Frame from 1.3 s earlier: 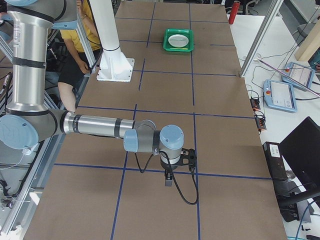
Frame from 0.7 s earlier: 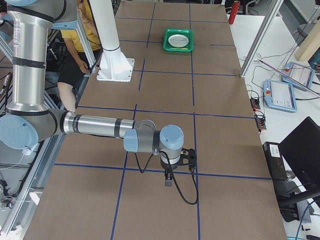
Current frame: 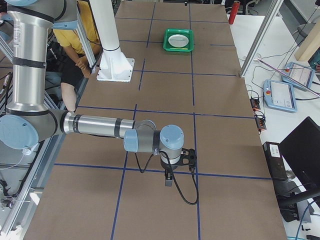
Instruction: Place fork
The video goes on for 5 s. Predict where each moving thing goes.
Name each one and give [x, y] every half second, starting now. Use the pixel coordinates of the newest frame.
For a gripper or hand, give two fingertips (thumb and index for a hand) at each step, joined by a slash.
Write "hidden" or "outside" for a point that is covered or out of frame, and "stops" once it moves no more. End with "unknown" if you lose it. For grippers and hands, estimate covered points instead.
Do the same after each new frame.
right gripper: [186, 6]/[186, 4] [183, 17]/[183, 15] [181, 27]/[181, 25] [181, 36]/[181, 34] [180, 41]/[180, 40] [180, 41]/[180, 40] [180, 41]/[180, 40] [179, 41]/[179, 40] [178, 39]/[178, 38] [178, 37]/[178, 36] [177, 35]/[177, 34]
hand on the left: [90, 72]/[88, 77] [90, 72]/[88, 77] [89, 71]/[88, 76] [87, 69]/[86, 73] stops
hand on the right: [79, 61]/[76, 65] [81, 63]/[79, 67] [82, 64]/[81, 68] [83, 64]/[82, 68] [83, 64]/[83, 68] stops

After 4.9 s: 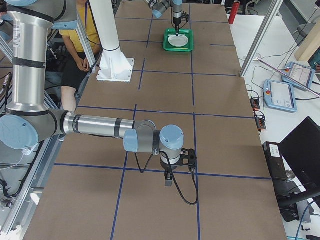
right gripper: [177, 36]/[177, 35] [176, 33]/[176, 32] [177, 31]/[177, 30] [178, 32]/[178, 31] [180, 33]/[180, 32] [181, 32]/[181, 31] [182, 32]/[182, 30] outside outside outside outside

